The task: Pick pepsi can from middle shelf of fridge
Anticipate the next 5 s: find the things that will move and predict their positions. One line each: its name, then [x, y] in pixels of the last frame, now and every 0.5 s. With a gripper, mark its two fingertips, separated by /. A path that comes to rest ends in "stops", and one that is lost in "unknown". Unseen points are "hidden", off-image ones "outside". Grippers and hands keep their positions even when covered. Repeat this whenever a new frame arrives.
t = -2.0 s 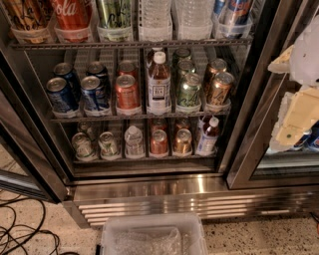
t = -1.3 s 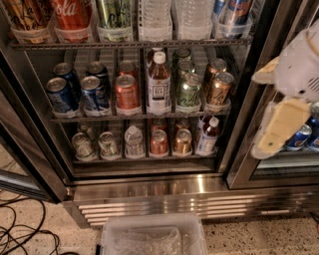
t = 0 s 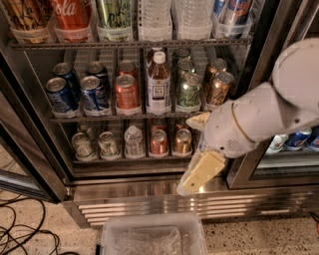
robot gripper: [180, 193]/[187, 122] [157, 193]/[175, 124] [134, 186]/[162, 121] [113, 176]/[149, 116] [94, 167]/[137, 111] [81, 162]/[129, 111] [74, 161]/[126, 111] [56, 170]/[110, 117] [22, 180]/[80, 122] [2, 184]/[63, 128] [8, 174]/[71, 133]

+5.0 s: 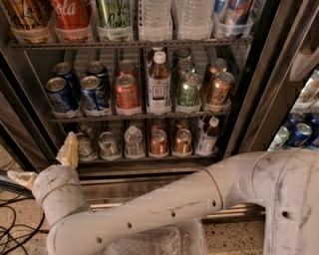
robot gripper: [8, 174]/[71, 133] [31, 146]/[81, 128] [42, 124]/[90, 117] [36, 122]/[86, 112] [29, 121]/[82, 107] [28, 119]/[79, 106] [33, 114]/[75, 104] [35, 109]/[71, 101] [35, 107]/[70, 99] [36, 105]/[71, 98] [39, 103]/[73, 97]

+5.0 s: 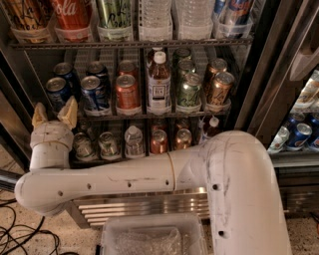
blue pepsi can: [62, 96] [62, 96] [62, 96] [62, 96] [62, 95] [61, 95] [61, 95] [59, 93] [53, 88] [50, 88] [58, 100]
robot gripper: [39, 103]/[73, 97] [44, 101]/[77, 97] [45, 98]/[78, 93] [44, 94]/[78, 88] [43, 91]/[75, 84] [44, 91]/[74, 84] [44, 91]/[74, 84] [42, 89]/[72, 80] [34, 83]/[64, 70] [29, 83]/[63, 70] [35, 95]/[71, 81]

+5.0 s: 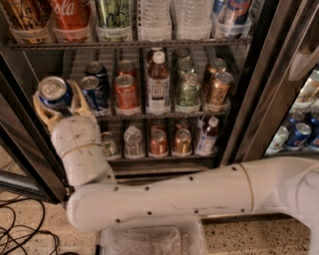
blue pepsi can: [58, 100] [93, 91] [127, 83] [128, 74] [107, 70] [109, 68] [106, 69] [142, 38] [183, 1] [177, 12] [166, 71]
robot gripper: [35, 95]/[71, 81] [71, 88]/[106, 74] [106, 81]/[140, 68] [108, 70]/[145, 56] [86, 63]/[131, 53] [87, 59]/[134, 51] [82, 62]/[132, 50] [102, 39]/[156, 33] outside outside [142, 67]/[181, 44]

